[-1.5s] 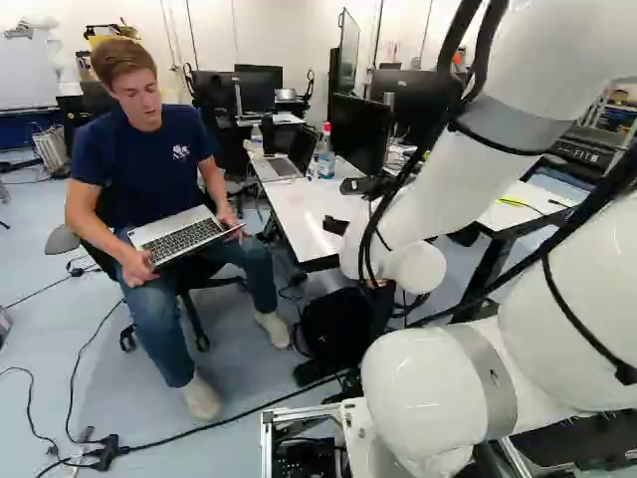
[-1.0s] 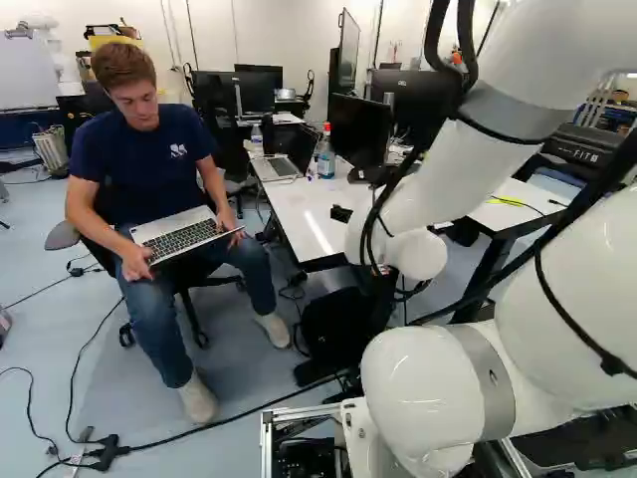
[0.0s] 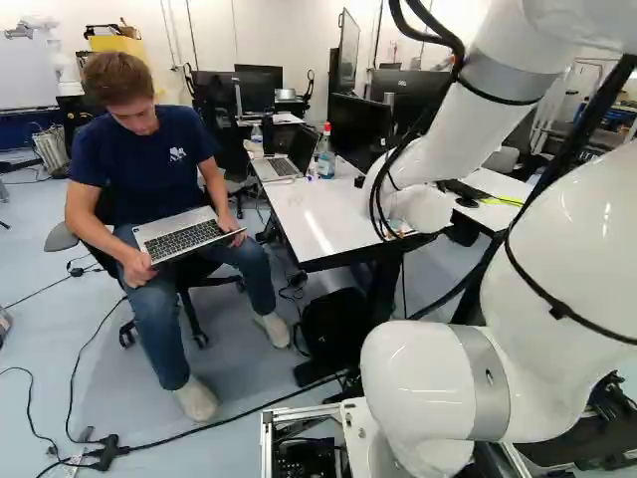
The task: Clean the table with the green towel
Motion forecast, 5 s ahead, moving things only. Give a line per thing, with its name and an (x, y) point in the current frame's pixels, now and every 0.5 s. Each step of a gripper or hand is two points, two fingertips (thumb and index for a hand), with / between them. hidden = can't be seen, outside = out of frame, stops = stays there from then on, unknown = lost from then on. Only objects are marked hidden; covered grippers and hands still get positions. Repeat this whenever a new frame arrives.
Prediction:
robot's right gripper: (363, 178)/(404, 181) (371, 176)/(411, 180) (375, 177)/(414, 182) (373, 179)/(411, 184) (372, 180)/(409, 185) (376, 182)/(413, 186) (374, 191)/(410, 195) (373, 199)/(408, 204) (376, 201)/(404, 205) (386, 204)/(391, 205) (388, 200)/(392, 201)

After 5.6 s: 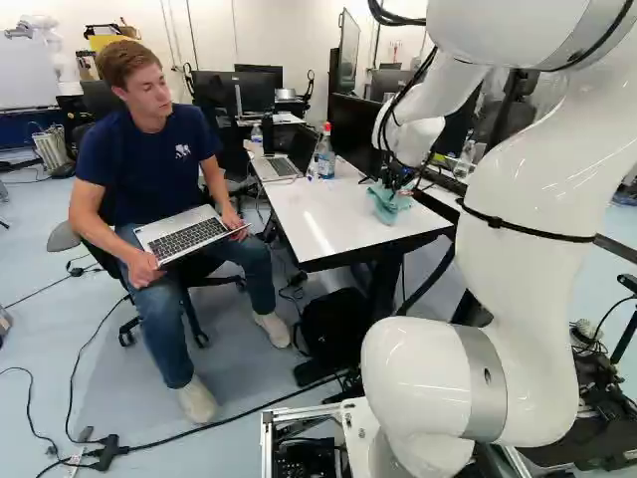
green towel: (389, 202) (374, 195) (359, 188) (352, 187) (344, 185) (339, 185) (338, 188) (337, 191) stops
human hand on the left: (157, 262)/(164, 273) (157, 262)/(165, 273) (157, 262)/(165, 273) (160, 261)/(168, 272) (163, 260)/(171, 271) (164, 260)/(173, 270) (164, 260)/(173, 270) (164, 260)/(173, 270) (172, 232)/(184, 241) (193, 163)/(211, 169) (199, 151)/(217, 154)
robot's right gripper: (387, 190)/(391, 190) (374, 178)/(378, 178) (359, 174)/(363, 174) (346, 170)/(350, 170) (340, 167)/(344, 167) (339, 175)/(343, 175) (338, 183)/(342, 183) (339, 187)/(342, 187) (339, 192)/(343, 192) stops

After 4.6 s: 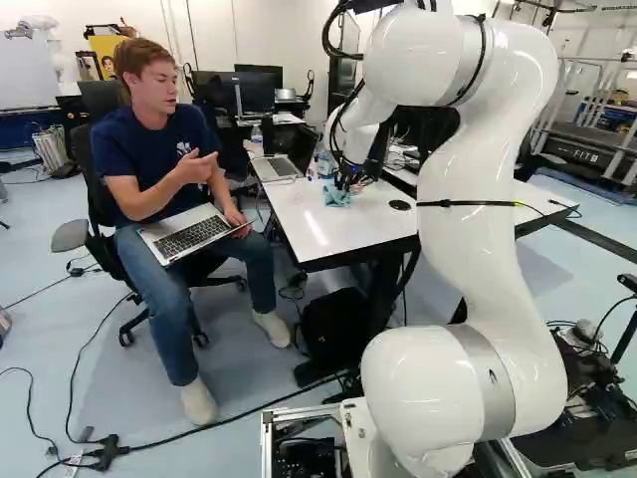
human hand on the left: (197, 149)/(217, 154) (200, 151)/(217, 154) (203, 152)/(218, 154) (170, 179)/(188, 186) (139, 232)/(151, 242) (148, 255)/(157, 266) (151, 256)/(160, 268) stops

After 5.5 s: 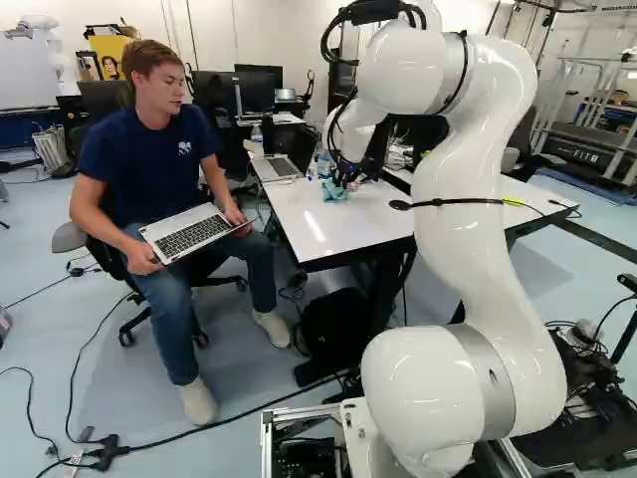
green towel: (334, 190) (338, 196) (341, 200) (344, 197) (346, 195) (348, 198) (349, 201) (351, 202) (350, 200) (346, 194) (343, 188)
robot's right gripper: (337, 191)/(341, 191) (340, 196)/(344, 196) (342, 196)/(346, 196) (343, 187)/(347, 188) (344, 181)/(348, 181) (346, 184)/(350, 184) (348, 187)/(353, 187) (350, 189)/(354, 189) (348, 187)/(353, 187) (344, 182)/(348, 182) (340, 177)/(344, 177)

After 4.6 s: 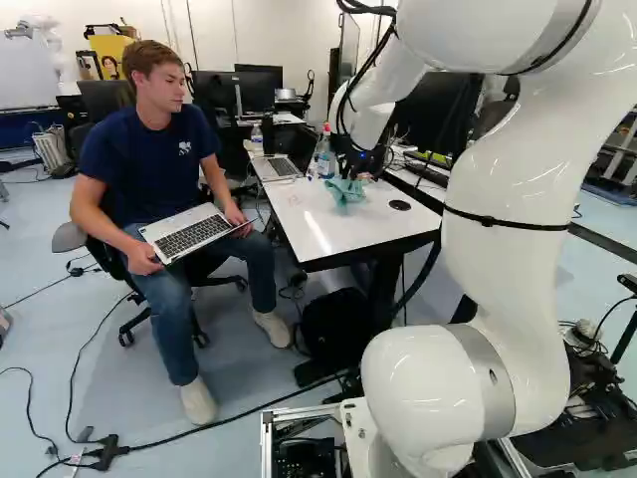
green towel: (345, 192) (342, 187) (339, 186) (336, 186) (334, 187) (334, 187) (334, 189) (334, 191) (336, 193) (340, 196) (343, 199)
robot's right gripper: (343, 181)/(347, 181) (340, 176)/(343, 176) (336, 175)/(340, 175) (334, 180)/(337, 180) (333, 185)/(337, 185) (333, 185)/(337, 185) (332, 182)/(335, 182) (334, 185)/(337, 186) (336, 191)/(340, 191) (339, 196)/(342, 196) (344, 195)/(347, 195)

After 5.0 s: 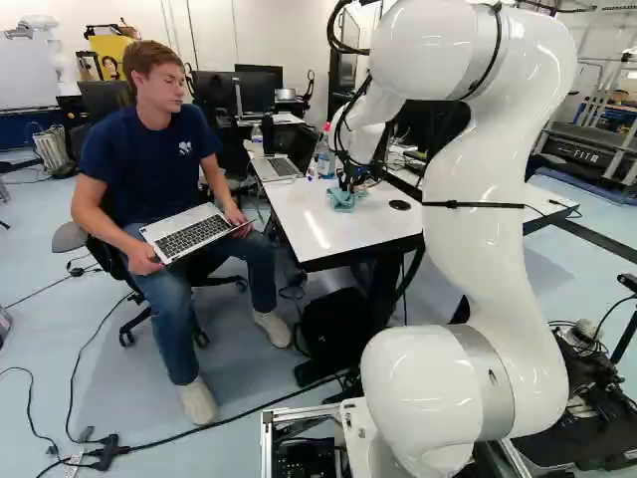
green towel: (343, 199) (345, 194) (339, 188) (334, 190) (333, 195) (337, 201) (341, 205) (344, 207) (347, 208) (345, 204) (343, 200)
robot's right gripper: (344, 195)/(347, 195) (344, 190)/(348, 190) (337, 185)/(340, 185) (331, 186)/(334, 186) (331, 191)/(334, 191) (335, 197)/(338, 197) (339, 198)/(343, 198) (341, 194)/(344, 194) (344, 199)/(348, 199) (343, 195)/(347, 195) (339, 189)/(343, 189)

